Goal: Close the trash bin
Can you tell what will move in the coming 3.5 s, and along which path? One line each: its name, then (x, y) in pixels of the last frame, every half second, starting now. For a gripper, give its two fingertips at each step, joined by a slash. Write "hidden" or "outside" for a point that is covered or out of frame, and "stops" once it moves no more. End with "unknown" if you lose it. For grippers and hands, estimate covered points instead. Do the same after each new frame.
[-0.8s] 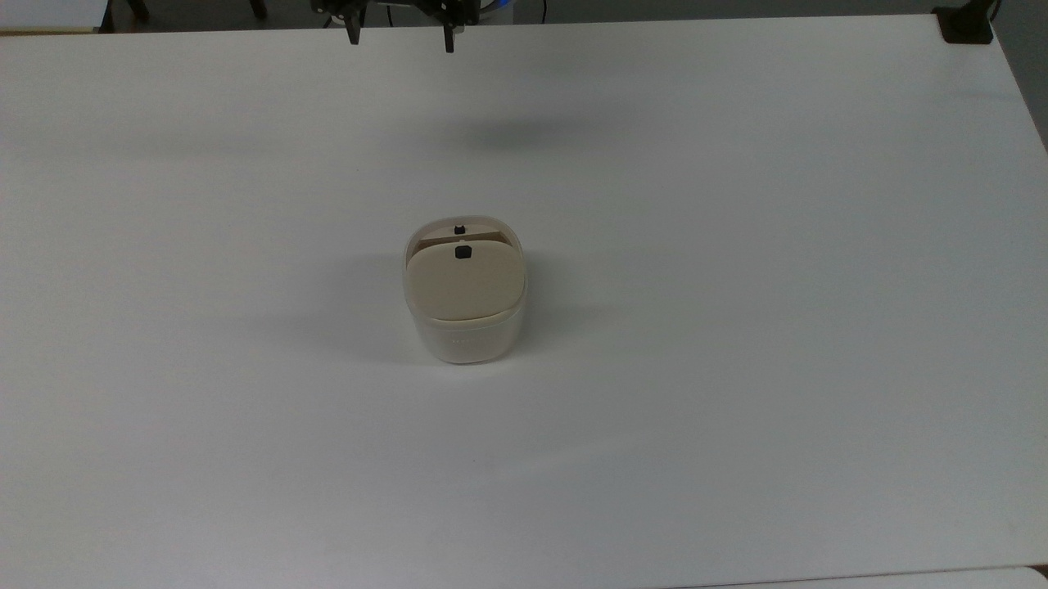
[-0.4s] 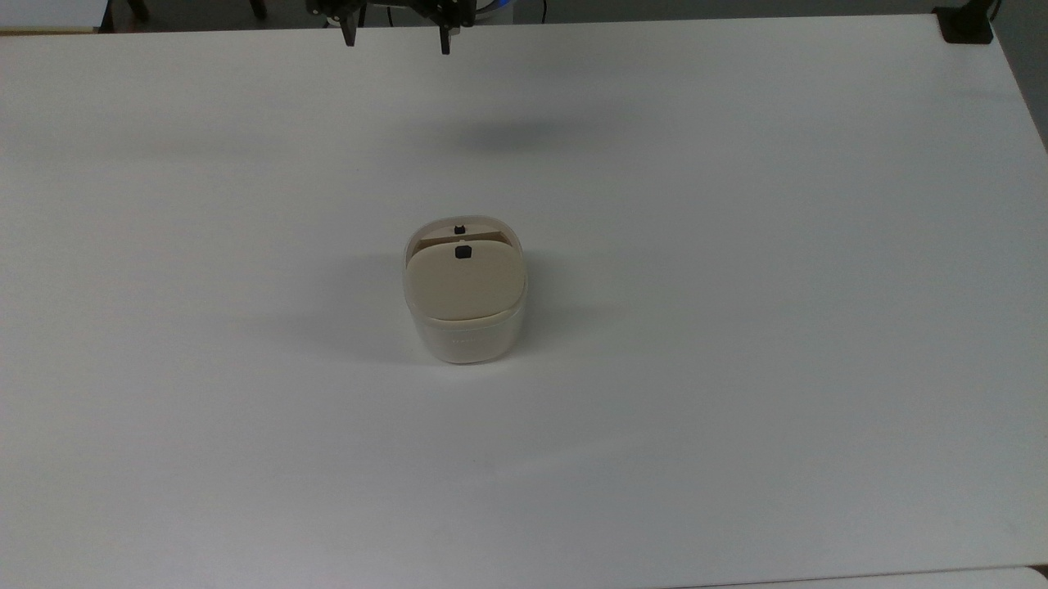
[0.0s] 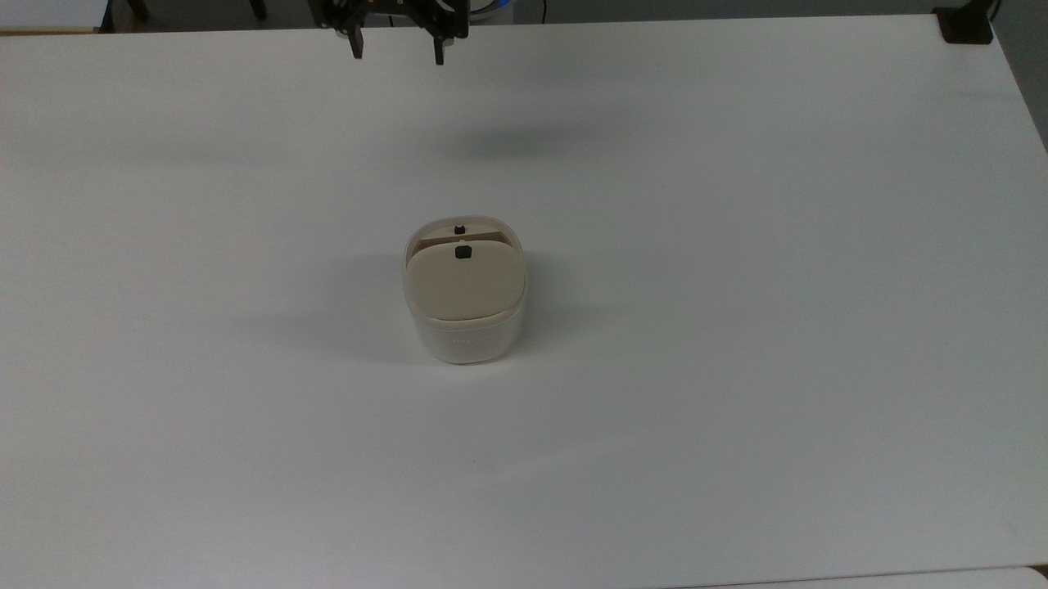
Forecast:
gripper: (366, 56)/(439, 61) (420, 158)/(421, 158) (435, 282)/(436, 283) (469, 256)/(470, 256) (461, 250)/(462, 250) (465, 252)/(466, 252) (461, 235)/(465, 236) (406, 77)/(469, 80)

